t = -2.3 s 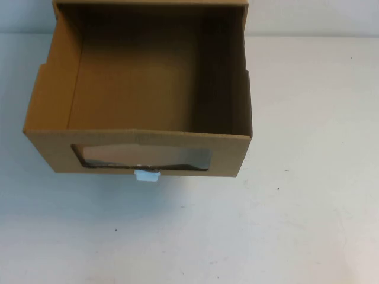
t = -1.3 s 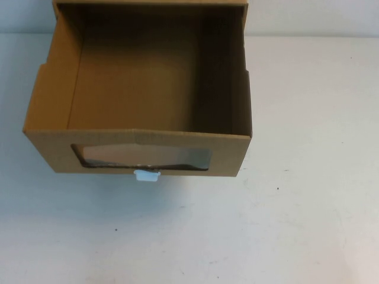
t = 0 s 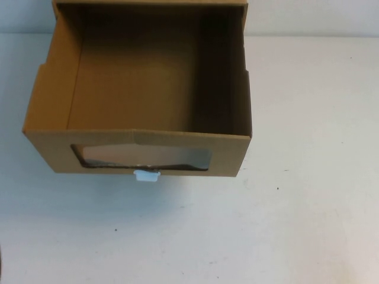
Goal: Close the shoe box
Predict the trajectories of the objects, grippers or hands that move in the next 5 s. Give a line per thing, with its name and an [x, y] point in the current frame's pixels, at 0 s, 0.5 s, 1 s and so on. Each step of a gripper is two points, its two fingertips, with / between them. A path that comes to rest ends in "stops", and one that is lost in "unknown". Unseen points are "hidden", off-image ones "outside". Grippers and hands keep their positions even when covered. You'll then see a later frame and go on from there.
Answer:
brown cardboard shoe box drawer: [143, 92] [143, 92] [143, 92] [143, 93] [143, 93] [143, 93] [143, 93] [144, 93] [147, 80] [148, 63] [148, 52]
robot's right gripper: outside outside outside outside outside outside [274, 153]/[274, 153] [177, 150]/[178, 150] [160, 114]/[160, 114] [160, 67]/[160, 67] [162, 81]/[162, 81]

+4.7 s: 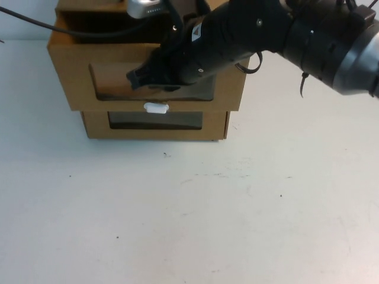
brown cardboard shoe box drawer: [149, 57] [148, 50] [149, 45] [150, 39] [150, 38] [150, 39] [151, 41] [150, 36] stops
robot's right gripper: [157, 70]/[157, 70] [178, 62]/[178, 62] [190, 43]/[190, 43] [188, 35]/[188, 35] [184, 34]/[184, 34] [171, 35]/[171, 35] [167, 29]/[167, 29] [120, 15]/[120, 15] [122, 15]/[122, 15] [117, 18]/[117, 18] [121, 24]/[121, 24]

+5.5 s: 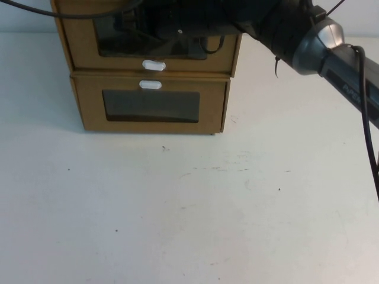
robot's right gripper: [125, 26]/[125, 26] [154, 9]/[154, 9] outside outside outside outside outside outside outside outside outside

